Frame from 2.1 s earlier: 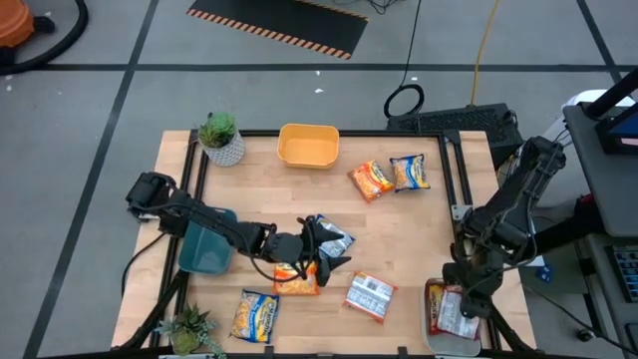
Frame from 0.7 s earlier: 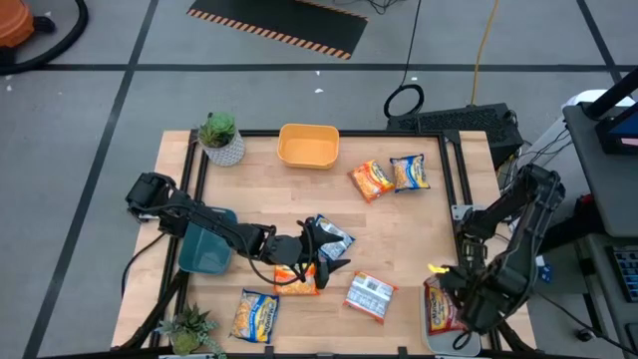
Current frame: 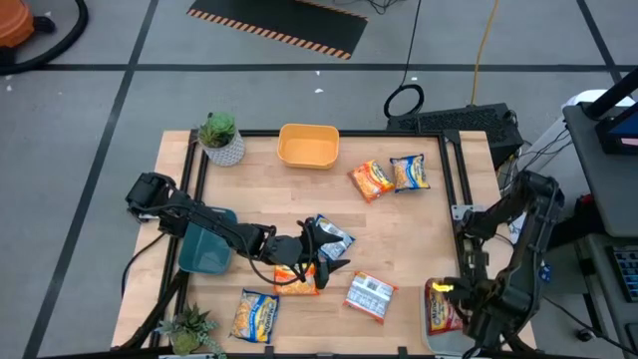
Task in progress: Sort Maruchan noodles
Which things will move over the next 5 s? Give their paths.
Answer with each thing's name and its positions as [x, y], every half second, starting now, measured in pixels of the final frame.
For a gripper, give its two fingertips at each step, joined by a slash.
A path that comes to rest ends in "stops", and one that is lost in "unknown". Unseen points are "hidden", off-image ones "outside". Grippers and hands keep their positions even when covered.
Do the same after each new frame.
robot's left gripper: [343, 239]/[350, 261] [344, 240]/[350, 261] [343, 244]/[349, 266] [343, 250]/[348, 272] [342, 250]/[349, 271] [339, 253]/[343, 275] [330, 238]/[336, 257] [324, 238]/[330, 257] [323, 239]/[329, 259] [322, 243]/[328, 264] [321, 248]/[327, 268]
robot's right gripper: [464, 291]/[465, 282] [465, 295]/[466, 283] [472, 311]/[472, 296] [471, 341]/[471, 326] [449, 319]/[448, 304] [429, 265]/[429, 252] [401, 222]/[403, 209] [390, 213]/[390, 201] [387, 200]/[387, 186] [397, 197]/[396, 182] [396, 195]/[394, 183]

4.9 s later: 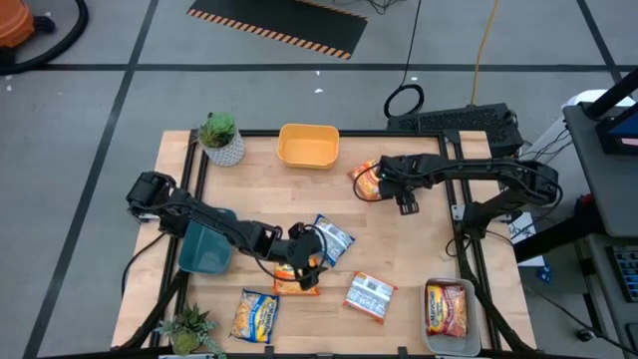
blue noodle packet: hidden [408, 169] [408, 177] [392, 213] [361, 236] [362, 233] [363, 233] [364, 234] [344, 224] [311, 211] [276, 209]
robot's left gripper: [321, 248]/[327, 268] [322, 247]/[328, 268] [325, 237]/[331, 257] [331, 227]/[339, 247] [336, 227]/[343, 248] [338, 230]/[343, 250] [341, 234]/[344, 247] [343, 239]/[343, 239] [332, 223]/[332, 223] [305, 206]/[305, 206] [261, 200]/[262, 200]
robot's right gripper: [396, 194]/[393, 182] [403, 193]/[401, 185] [399, 191]/[399, 191] [369, 225]/[369, 225] [349, 239]/[349, 236] [366, 235]/[365, 229] [376, 224]/[375, 218] stops

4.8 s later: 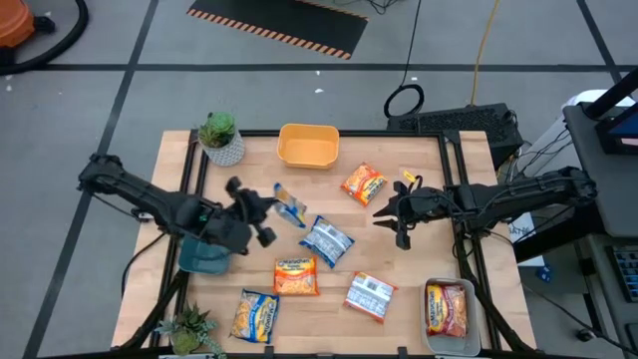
blue noodle packet: [289, 205] [256, 215] [231, 226] [221, 223] [220, 230] [218, 237] [215, 243] [213, 249] stops
robot's left gripper: [277, 198]/[277, 198] [244, 209]/[244, 209] [222, 219]/[222, 219] [212, 218]/[212, 219] [208, 226]/[208, 226] [204, 233]/[204, 233] [209, 222]/[210, 223] [196, 233]/[202, 240] [196, 245]/[204, 253] [188, 244]/[194, 248] [187, 255]/[193, 258]

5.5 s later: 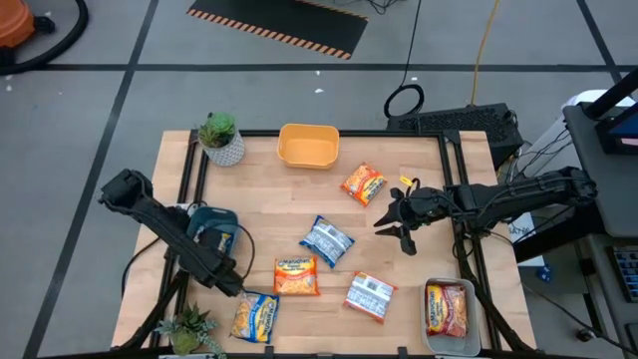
blue noodle packet: [327, 241] [327, 241] [327, 241] [327, 241] [327, 241] [327, 241] [325, 240] [325, 240] [327, 236] [335, 233] [343, 229]
robot's left gripper: [190, 258]/[196, 260] [200, 259]/[206, 262] [210, 239]/[216, 242] [236, 232]/[242, 236] [259, 232]/[263, 236] [281, 245]/[284, 250] [281, 253]/[284, 259] [286, 267]/[289, 273] [306, 267]/[308, 273] [314, 233]/[321, 253] [323, 221]/[331, 243]
robot's right gripper: [375, 232]/[374, 226] [374, 232]/[374, 226] [374, 232]/[373, 226] [367, 244]/[365, 231] [357, 248]/[359, 234] [352, 249]/[354, 236] [347, 241]/[347, 232] [347, 235]/[347, 235] [344, 235]/[344, 235] [350, 216]/[350, 216] [357, 223]/[357, 223]

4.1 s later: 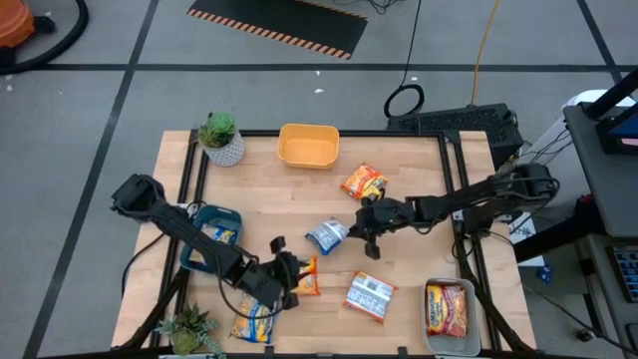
blue noodle packet: [328, 235] [337, 232] [345, 228] [354, 228] [361, 240] [356, 240] [340, 238] [325, 236] [301, 233] [251, 230] [228, 235]
robot's left gripper: [310, 264]/[312, 272] [315, 226]/[324, 248] [325, 226]/[332, 247] [342, 230]/[349, 250] [352, 236]/[356, 256] [356, 237]/[360, 258] [357, 246]/[358, 255] [346, 245]/[348, 253] [290, 235]/[292, 243] [238, 233]/[239, 239] [211, 234]/[214, 239]
robot's right gripper: [345, 233]/[345, 233] [352, 215]/[352, 215] [357, 226]/[357, 226] [367, 226]/[367, 226] [375, 237]/[375, 237] [370, 241]/[370, 241] [370, 241]/[369, 241] [380, 236]/[376, 224] [390, 231]/[386, 218] stops

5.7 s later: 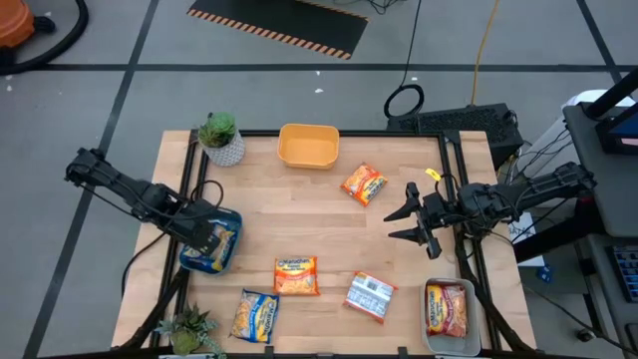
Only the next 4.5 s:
robot's left gripper: [200, 240]/[206, 244] [200, 240]/[210, 247] [187, 233]/[199, 242] [221, 237]/[226, 244] [214, 241]/[217, 245] [209, 241]/[213, 244] [199, 233]/[204, 236] [208, 229]/[213, 232] [250, 207]/[254, 210] [276, 211]/[280, 216]
robot's right gripper: [389, 234]/[385, 221] [389, 234]/[385, 221] [389, 234]/[385, 221] [389, 234]/[385, 221] [389, 235]/[385, 222] [389, 235]/[385, 222] [389, 235]/[385, 222] [388, 235]/[384, 221] [383, 213]/[385, 201] [387, 194]/[392, 184]

